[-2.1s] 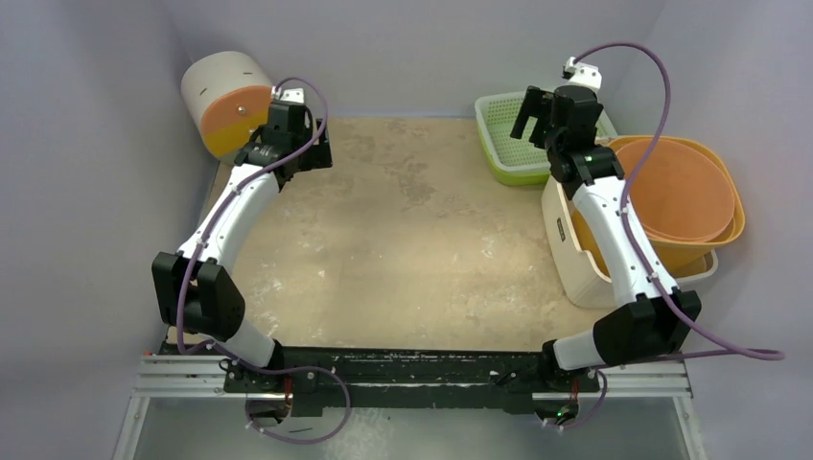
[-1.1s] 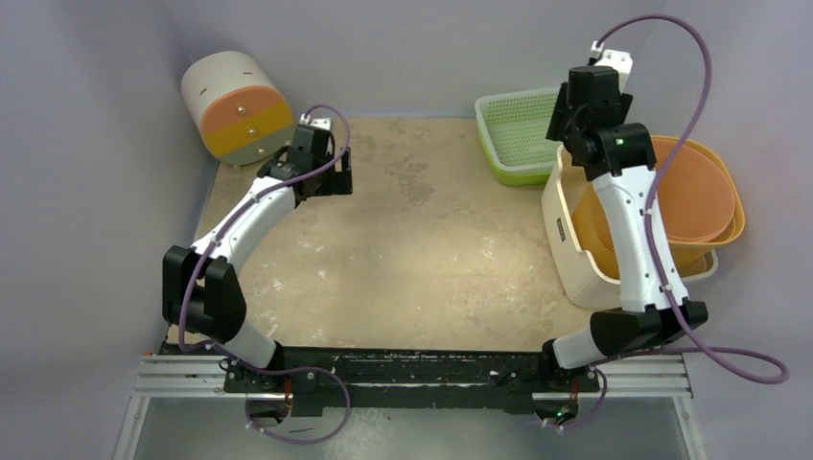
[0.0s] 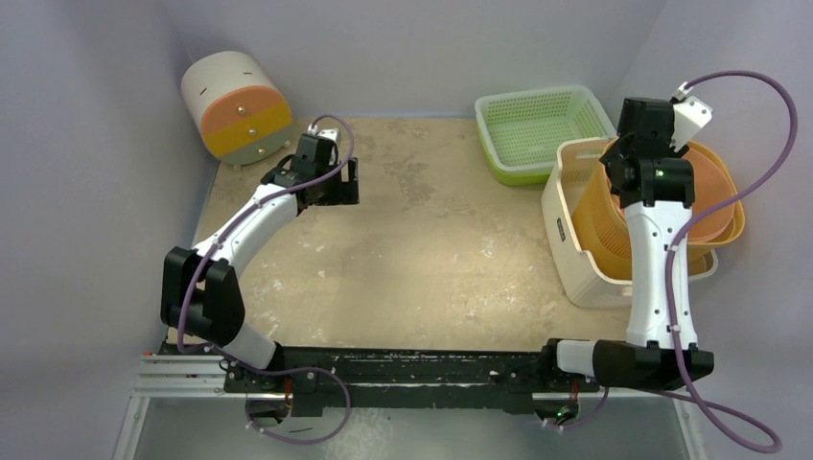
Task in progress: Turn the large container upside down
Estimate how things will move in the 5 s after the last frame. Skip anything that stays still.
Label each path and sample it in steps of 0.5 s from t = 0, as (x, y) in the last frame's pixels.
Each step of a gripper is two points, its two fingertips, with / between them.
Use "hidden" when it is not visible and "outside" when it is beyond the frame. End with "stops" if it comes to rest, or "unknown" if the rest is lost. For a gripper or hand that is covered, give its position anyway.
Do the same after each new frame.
peach plastic bucket: (662, 200) (661, 200) (659, 200) (659, 200) (661, 200) (667, 200) (719, 160) (717, 93) (582, 76) (401, 113) (318, 162)
robot's left gripper: (324, 198)/(357, 197) (323, 197)/(357, 197) (323, 197)/(356, 197) (323, 198)/(356, 198) (323, 198)/(356, 198) (324, 198)/(357, 198) (325, 197)/(358, 196) (325, 171)/(360, 168) (286, 135)/(326, 128) (258, 132)/(301, 120) (214, 106)/(261, 86)
robot's right gripper: (625, 158)/(643, 172) (619, 156)/(636, 169) (618, 155)/(634, 167) (616, 148)/(634, 162) (608, 153)/(624, 166) (622, 156)/(622, 156) (700, 102)/(700, 102) (753, 34)/(754, 34) (548, 16)/(548, 16) (391, 84)/(392, 84) (319, 121)/(319, 121)

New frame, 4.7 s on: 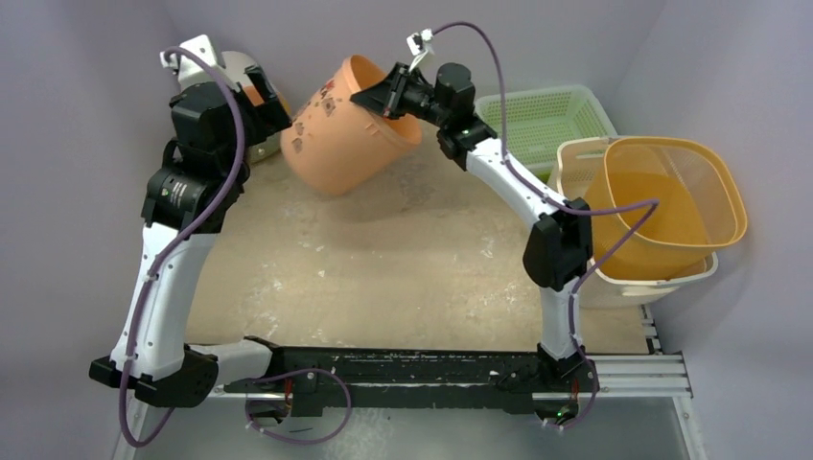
peach plastic bucket: (349, 127) (288, 195) (295, 206) (320, 204) (331, 211) (346, 211) (341, 213) (283, 215) (253, 216) (241, 212) (218, 201)
robot's left gripper: (230, 114)/(276, 97) (214, 107)/(261, 87) (214, 107)/(261, 87) (220, 112)/(267, 94) (236, 124)/(281, 108) (242, 130)/(286, 115) (254, 134)/(297, 121) (258, 123)/(302, 110) (288, 167)/(326, 160) (292, 226)/(328, 220) (259, 213)/(295, 204)
robot's right gripper: (352, 98)/(352, 98) (294, 154)/(294, 154) (341, 177)/(341, 177) (389, 186)/(388, 190) (384, 202)/(387, 208) (401, 195)/(420, 202) (404, 238)/(438, 232) (330, 206)/(360, 198) (347, 213)/(378, 210) (416, 189)/(449, 193) (425, 174)/(461, 173)

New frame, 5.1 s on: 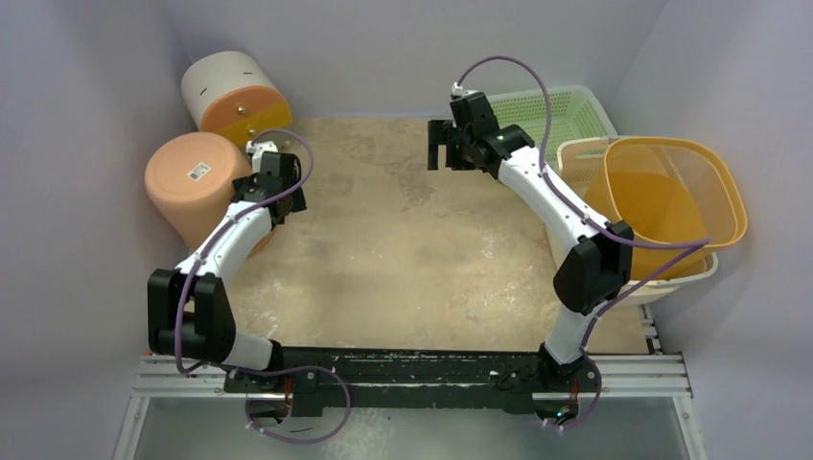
yellow mesh bin: (658, 210) (658, 210) (658, 210) (658, 210) (661, 201) (693, 139) (553, 97) (407, 128) (341, 179) (345, 180) (375, 171)
robot's left gripper: (253, 212)/(288, 204) (297, 188)/(334, 183) (313, 206)/(348, 203) (316, 210)/(351, 207) (311, 208)/(347, 205) (290, 174)/(330, 167) (265, 160)/(307, 147) (227, 146)/(272, 127) (215, 134)/(262, 114) (226, 132)/(273, 113) (232, 136)/(278, 118)
robot's right gripper: (433, 162)/(471, 161) (527, 136)/(570, 142) (569, 151)/(613, 163) (585, 180)/(616, 190) (605, 173)/(606, 173) (670, 74)/(671, 75) (564, 46)/(564, 46) (423, 86)/(423, 86) (378, 136)/(378, 137) (399, 148)/(398, 148) (442, 169)/(440, 173)

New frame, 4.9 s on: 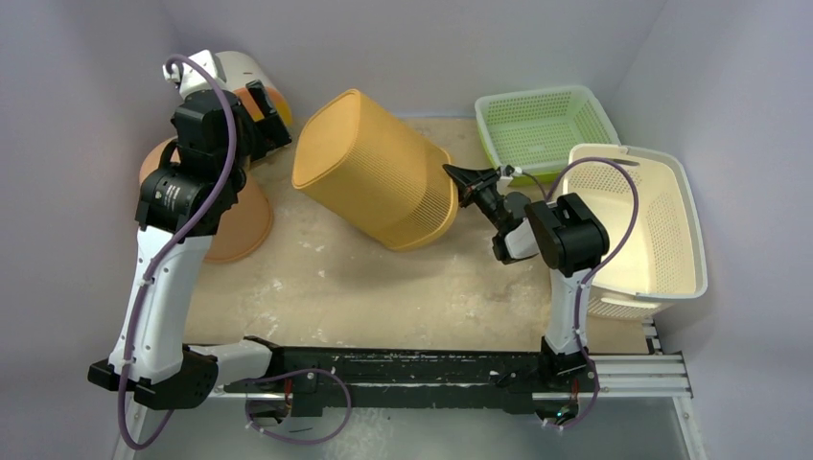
yellow mesh bin: (376, 170) (368, 179) (388, 185) (389, 186) (386, 186) (323, 161) (320, 160) (319, 157) (326, 128) (330, 113) (330, 113)
robot's left gripper: (231, 136)/(277, 118) (241, 140)/(286, 124) (247, 143)/(292, 128) (252, 144)/(297, 130) (260, 144)/(303, 132) (276, 143)/(318, 132) (304, 190)/(339, 187) (306, 204)/(338, 196) (316, 165)/(348, 156) (317, 153)/(350, 144) (308, 161)/(344, 154)
robot's right gripper: (441, 168)/(439, 172) (434, 185)/(435, 193) (436, 185)/(444, 193) (449, 204)/(481, 213) (438, 238)/(475, 238) (375, 185)/(407, 186) (411, 171)/(446, 175) (456, 147)/(493, 153) (485, 141)/(523, 148) (508, 154)/(548, 161) (537, 183)/(576, 192)

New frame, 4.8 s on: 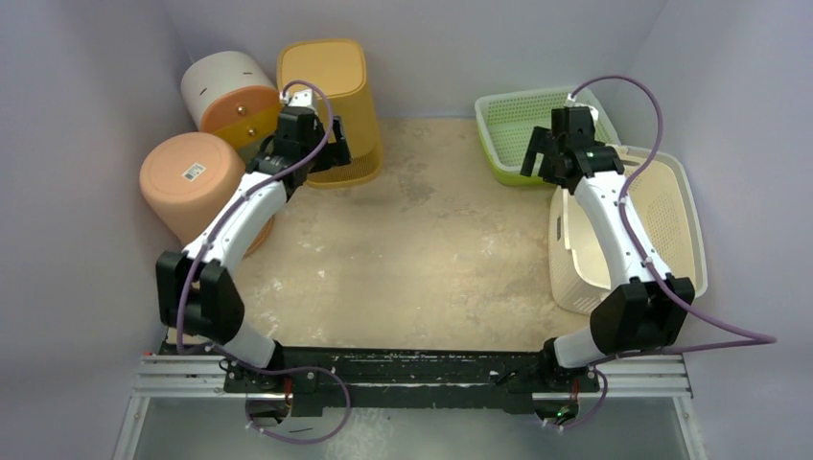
large cream perforated basket: (628, 231) (628, 231) (620, 231) (615, 241) (609, 196) (494, 161) (400, 196) (346, 235) (342, 240) (371, 229) (388, 227)
robot's left gripper: (313, 159)/(348, 152) (302, 196)/(338, 189) (294, 201)/(331, 194) (288, 210)/(326, 202) (280, 197)/(319, 188) (252, 163)/(294, 148) (226, 146)/(270, 126) (231, 149)/(275, 130) (240, 148)/(283, 129) (241, 147)/(284, 129) (248, 149)/(290, 131)
robot's right gripper: (532, 171)/(572, 180) (538, 206)/(571, 215) (545, 224)/(562, 229) (552, 232)/(554, 233) (564, 157)/(566, 158) (451, 147)/(452, 147) (346, 198)/(347, 198) (334, 229)/(335, 229) (342, 224)/(341, 225) (410, 209)/(409, 210) (430, 213)/(427, 219)

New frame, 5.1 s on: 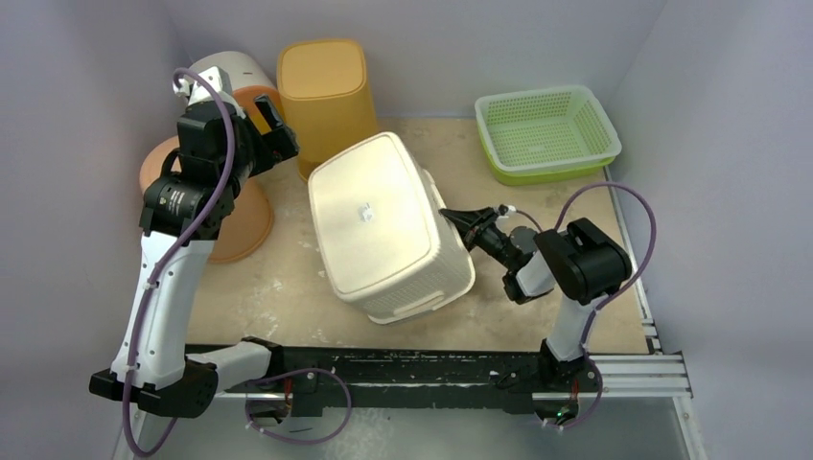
large cream perforated basket: (389, 227) (388, 269) (384, 271) (384, 271) (384, 271) (380, 270) (343, 251) (331, 246) stops
robot's left gripper: (250, 150)/(292, 133) (251, 150)/(293, 133) (252, 151)/(294, 134) (259, 153)/(300, 137) (278, 161)/(318, 148) (289, 164)/(329, 153) (288, 146)/(329, 134) (290, 145)/(330, 133) (294, 162)/(334, 152) (291, 162)/(332, 153) (291, 167)/(331, 158)
robot's right gripper: (437, 216)/(434, 223) (436, 239)/(435, 245) (429, 189)/(435, 196) (462, 201)/(492, 211) (499, 228)/(536, 243) (461, 290)/(500, 299) (426, 282)/(464, 286) (434, 230)/(471, 237) (464, 162)/(505, 169) (480, 128)/(510, 129) (481, 140)/(502, 138)

